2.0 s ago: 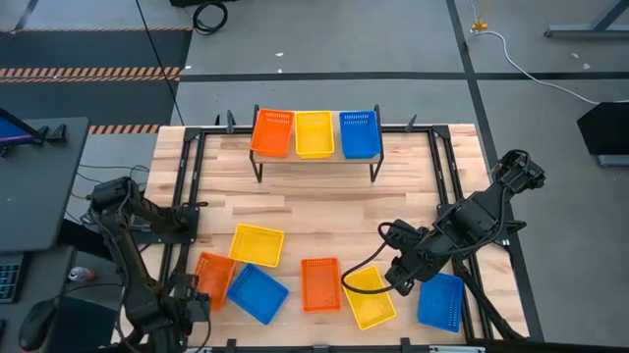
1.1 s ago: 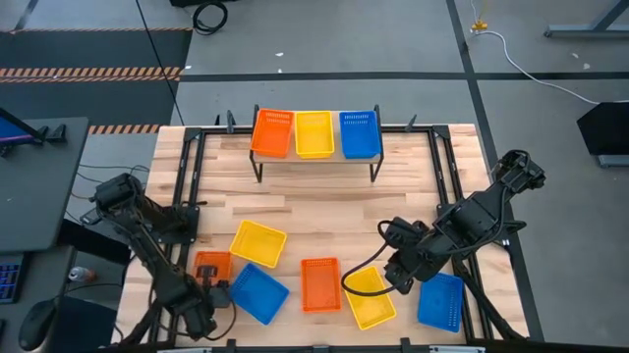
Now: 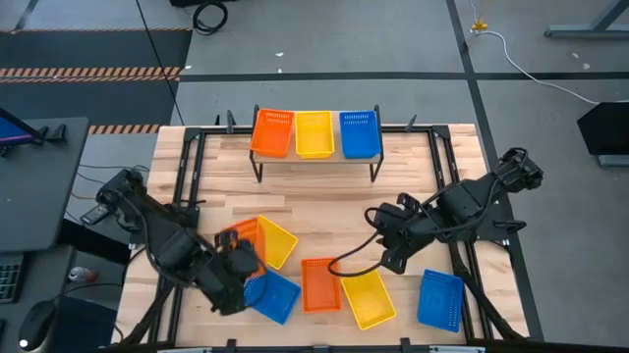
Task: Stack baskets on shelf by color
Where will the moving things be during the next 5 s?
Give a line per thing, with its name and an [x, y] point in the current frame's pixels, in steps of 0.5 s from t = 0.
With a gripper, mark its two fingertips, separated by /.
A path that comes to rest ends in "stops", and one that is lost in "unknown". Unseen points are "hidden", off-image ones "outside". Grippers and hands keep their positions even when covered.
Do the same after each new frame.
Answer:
orange plastic basket: [243, 247] [265, 204] [267, 151] [270, 135] stops
robot's left gripper: [250, 275]/[250, 275] [269, 235]/[269, 235] [271, 181]/[271, 182] [268, 150]/[268, 150] [267, 153]/[267, 153] [264, 143]/[264, 143] [269, 143]/[269, 144] [272, 143]/[272, 145] [271, 140]/[271, 146] [274, 133]/[273, 143] [274, 140]/[274, 141]
robot's right gripper: [377, 242]/[380, 234] [369, 226]/[373, 219] [365, 218]/[369, 212] [365, 218]/[369, 211] [365, 216]/[369, 210] [365, 217]/[369, 210] [365, 214]/[369, 208] stops

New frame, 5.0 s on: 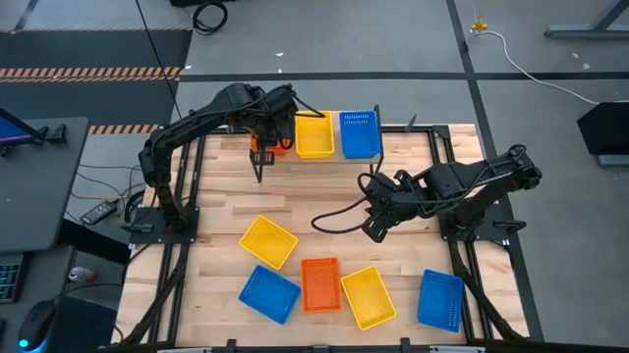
robot's left gripper: [274, 140]/[274, 141] [276, 140]/[276, 142] [275, 139]/[276, 147] [273, 141]/[274, 147] [271, 148]/[272, 149] [268, 143]/[269, 143] [269, 139]/[270, 139] [275, 144]/[276, 150] [277, 150]/[279, 158] stops
robot's right gripper: [367, 210]/[371, 204] [365, 209]/[370, 202] [364, 211]/[368, 204] [364, 211]/[368, 205] [365, 209]/[368, 202] [364, 204]/[368, 197] [365, 200]/[369, 192] [368, 199]/[371, 191] [374, 194]/[377, 187] [382, 183]/[385, 176] [383, 180]/[386, 174]

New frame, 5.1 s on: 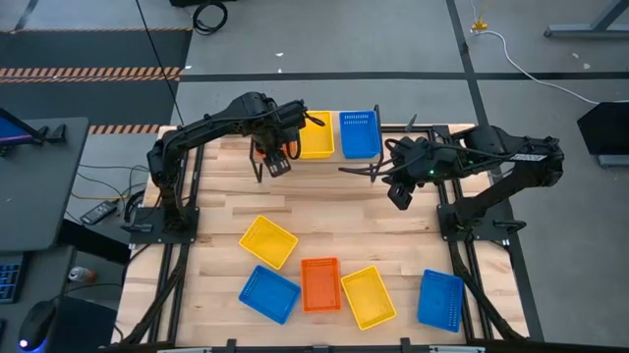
robot's left gripper: [270, 152]/[275, 161] [271, 153]/[275, 163] [266, 144]/[272, 154] [271, 156]/[279, 164] [272, 122]/[281, 129] [268, 106]/[274, 117] [271, 120]/[275, 130] [259, 140]/[261, 151] [256, 135]/[258, 145] [267, 125]/[271, 135] [275, 164]/[281, 175]
robot's right gripper: [383, 180]/[386, 174] [383, 181]/[386, 175] [382, 181]/[387, 175] [386, 200]/[389, 194] [383, 194]/[386, 188] [377, 184]/[380, 178] [379, 186]/[382, 181] [379, 185]/[382, 180] [379, 185]/[382, 180] [376, 195]/[379, 189] [366, 237]/[367, 227]

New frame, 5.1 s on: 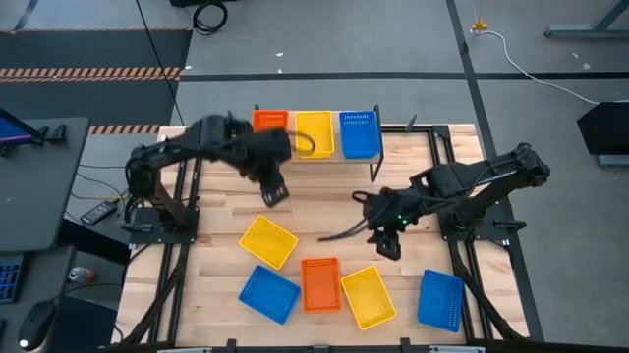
yellow plastic basket: [369, 297] [369, 297] [369, 297] [369, 297] [369, 297] [369, 297] [361, 278] [341, 231] [324, 165] [326, 132] [324, 125]
robot's left gripper: [276, 176]/[282, 186] [266, 235]/[274, 245] [266, 264]/[275, 273] [289, 271]/[296, 282] [305, 271]/[311, 284] [305, 272]/[310, 285] [310, 271]/[316, 283] [326, 268]/[330, 283] [335, 235]/[340, 250] [322, 170]/[332, 182] [296, 147]/[306, 158]
robot's right gripper: [368, 243]/[369, 231] [367, 289]/[366, 275] [397, 317]/[393, 301] [403, 322]/[397, 302] [392, 333]/[386, 314] [388, 331]/[384, 319] [380, 310]/[380, 309] [354, 255]/[354, 254] [333, 192]/[333, 191] [328, 161]/[328, 161] [330, 145]/[331, 145]

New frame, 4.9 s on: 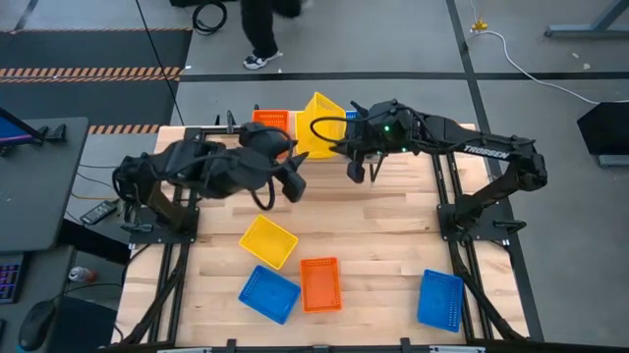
robot's left gripper: [298, 144]/[309, 155] [287, 143]/[297, 152] [284, 146]/[294, 155] [288, 139]/[299, 147] [297, 126]/[308, 134] [297, 133]/[308, 142] [297, 134]/[308, 143] [294, 140]/[304, 149] [265, 166]/[275, 175] [266, 194]/[276, 202] [291, 213]/[300, 222]
robot's right gripper: [330, 148]/[330, 147] [331, 145]/[331, 144] [328, 143]/[328, 142] [325, 142]/[325, 141] [325, 144]/[326, 138] [324, 144]/[325, 135] [321, 150]/[321, 146] [318, 141]/[319, 137] [321, 208]/[320, 199] [358, 249]/[358, 241] [412, 286]/[412, 276]

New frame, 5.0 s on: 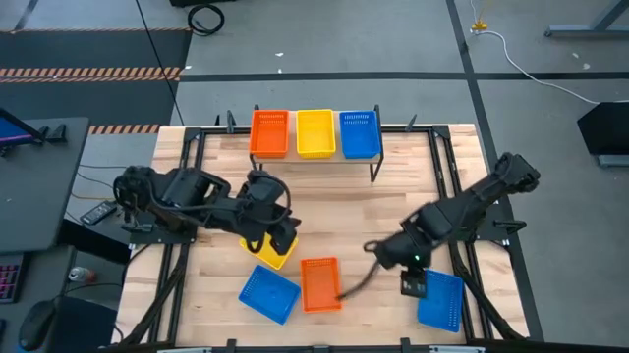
blue plastic basket: [440, 300] [440, 300] [440, 300] [440, 300] [440, 300] [440, 300] [440, 302] [430, 293] [413, 265] [397, 223] [376, 156]
robot's left gripper: [291, 213]/[300, 222] [285, 246]/[290, 259] [285, 253]/[291, 267] [302, 249]/[310, 259] [311, 260]/[319, 269] [311, 260]/[318, 270] [312, 261]/[320, 271] [317, 261]/[324, 273] stops
robot's right gripper: [412, 286]/[412, 276] [448, 312]/[448, 300] [450, 331]/[452, 314] [448, 337]/[448, 319] [445, 339]/[446, 322] [447, 344]/[448, 328] [443, 339]/[444, 329] [436, 330]/[436, 329] [424, 295]/[424, 294] [411, 251]/[412, 251] [390, 173]/[390, 173]

